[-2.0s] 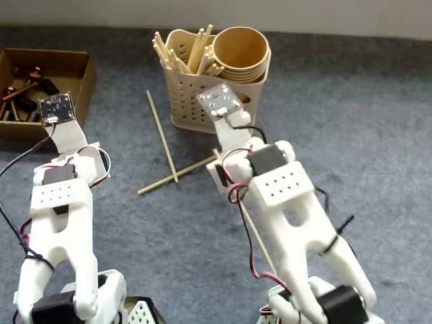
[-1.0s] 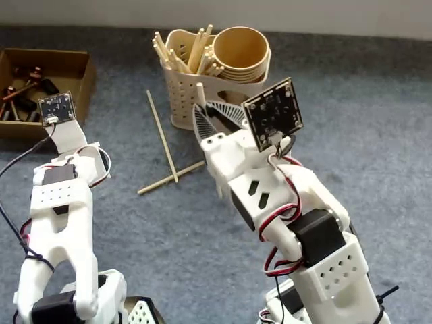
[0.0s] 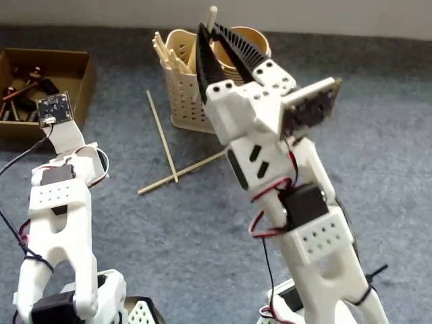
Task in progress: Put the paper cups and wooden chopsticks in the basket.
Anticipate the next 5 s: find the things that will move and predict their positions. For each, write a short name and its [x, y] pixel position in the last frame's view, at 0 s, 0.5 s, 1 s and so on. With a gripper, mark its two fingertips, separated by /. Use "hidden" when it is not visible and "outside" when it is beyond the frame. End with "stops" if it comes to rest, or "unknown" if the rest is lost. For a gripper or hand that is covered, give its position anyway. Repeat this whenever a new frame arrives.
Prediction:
wooden chopstick: [204, 55] [214, 32] [202, 64] [199, 65] [196, 66] stops
right gripper: [203, 26]/[214, 25] [217, 0]/[228, 0] [201, 45]/[211, 45] [197, 74]/[213, 71] [193, 104]/[214, 97] [189, 134]/[215, 124] [195, 145]/[219, 138] [202, 156]/[223, 152] [205, 164]/[223, 161] [205, 166]/[221, 166] [205, 167]/[221, 168]

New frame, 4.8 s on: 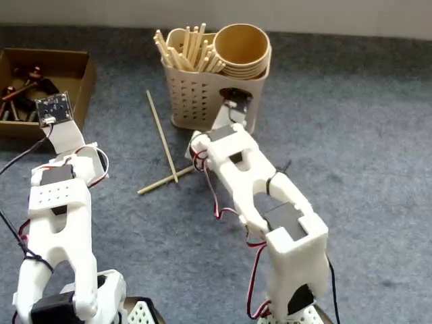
wooden chopstick: [194, 65] [196, 63] [194, 65] [175, 86] [151, 115] [143, 95] [137, 78] [137, 76] stops
wooden chopstick: [187, 170] [188, 173] [199, 192] [200, 218] [202, 233] [198, 230] [194, 224] [188, 201] [183, 178] [182, 150] [197, 112]
wooden chopstick: [163, 136] [163, 136] [161, 137] [157, 139] [138, 145] [135, 147] stops
beige plastic basket: [216, 82] [218, 80] [217, 82] [199, 94] [175, 114] [163, 98] [154, 85] stops
stack of brown paper cups: [240, 63] [243, 59] [241, 61] [223, 80] [200, 99] [185, 73] [174, 52] [174, 54] stops
bunch of wooden chopsticks: [191, 70] [194, 68] [192, 70] [174, 93] [149, 122] [139, 95] [130, 74] stops
right gripper: [205, 167]/[221, 166] [206, 167]/[221, 171] [211, 171]/[217, 175] [206, 197]/[212, 200] [204, 207]/[210, 208] [199, 201]/[206, 202] [195, 193]/[201, 194] [188, 178]/[196, 178] [182, 164]/[190, 163] [181, 141]/[191, 139] [199, 107]/[209, 105]

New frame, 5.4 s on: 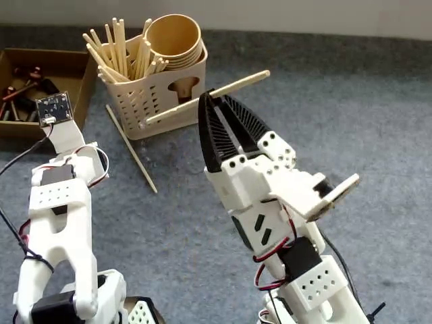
wooden chopstick: [205, 99] [179, 80] [154, 61] [141, 64] [137, 78] stops
left gripper: [79, 153]/[84, 153] [79, 153]/[84, 153] [79, 153]/[84, 153] [79, 153]/[84, 153] [78, 153]/[84, 153] [75, 154]/[80, 154] [72, 154]/[77, 154] stops
right gripper: [205, 95]/[215, 92] [178, 72]/[188, 70] [151, 50]/[161, 47] [135, 46]/[145, 43] [130, 62]/[141, 57] [144, 108]/[155, 100] [158, 153]/[170, 144] [152, 190]/[165, 175] [144, 194]/[159, 180] [144, 195]/[158, 184] [147, 195]/[159, 187]

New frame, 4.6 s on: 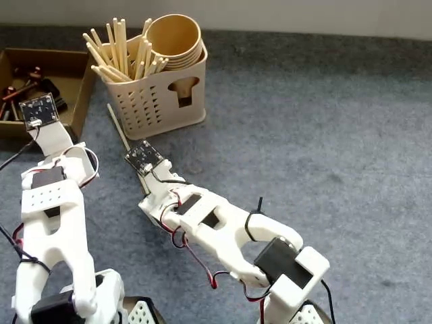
wooden chopstick: [128, 150] [126, 154] [123, 157] [120, 155] [120, 152] [124, 157] [127, 163] [129, 164] [131, 163] [169, 190] [189, 208]
right gripper: [144, 195]/[158, 185] [148, 195]/[159, 188] [151, 196]/[160, 190] [147, 192]/[158, 186] [150, 188]/[158, 183] [153, 191]/[160, 186] [156, 195]/[162, 190] [159, 195]/[164, 191] [161, 194]/[166, 189] [196, 210]/[201, 205] [209, 217]/[218, 208]

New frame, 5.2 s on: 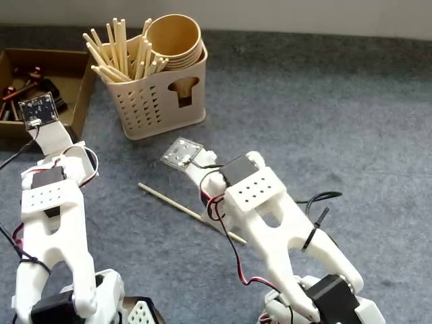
wooden chopstick: [192, 213] [192, 213] [192, 213] [192, 213] [199, 220] [205, 227] [209, 210] [194, 176] [157, 115] [123, 61] [111, 50]
right gripper: [208, 218]/[220, 207] [171, 207]/[183, 196] [164, 201]/[176, 192] [168, 205]/[177, 198] [176, 210]/[183, 204] [183, 216]/[189, 211] [190, 196]/[196, 192] [181, 161]/[188, 158] [148, 106]/[157, 103] [112, 40]/[122, 36] [99, 32]/[109, 28]

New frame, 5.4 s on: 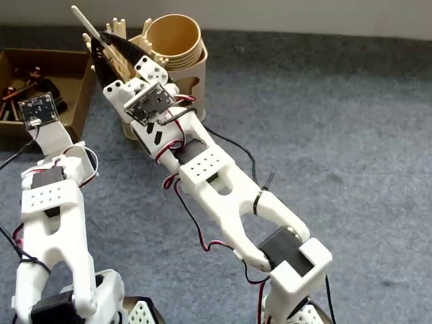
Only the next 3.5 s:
wooden chopstick: [107, 49] [121, 73] stops
left gripper: [68, 154]/[74, 154] [68, 154]/[74, 154] [68, 154]/[74, 154] [68, 154]/[74, 154] [57, 143]/[63, 142] [46, 137]/[51, 136] [65, 153]/[70, 152] [95, 172]/[101, 170]
right gripper: [92, 38]/[102, 33] [95, 52]/[109, 38] [118, 69]/[131, 56] [180, 98]/[188, 94] [226, 130]/[232, 130] [244, 134]/[250, 134] [273, 138]/[277, 139] [272, 182]/[276, 181]

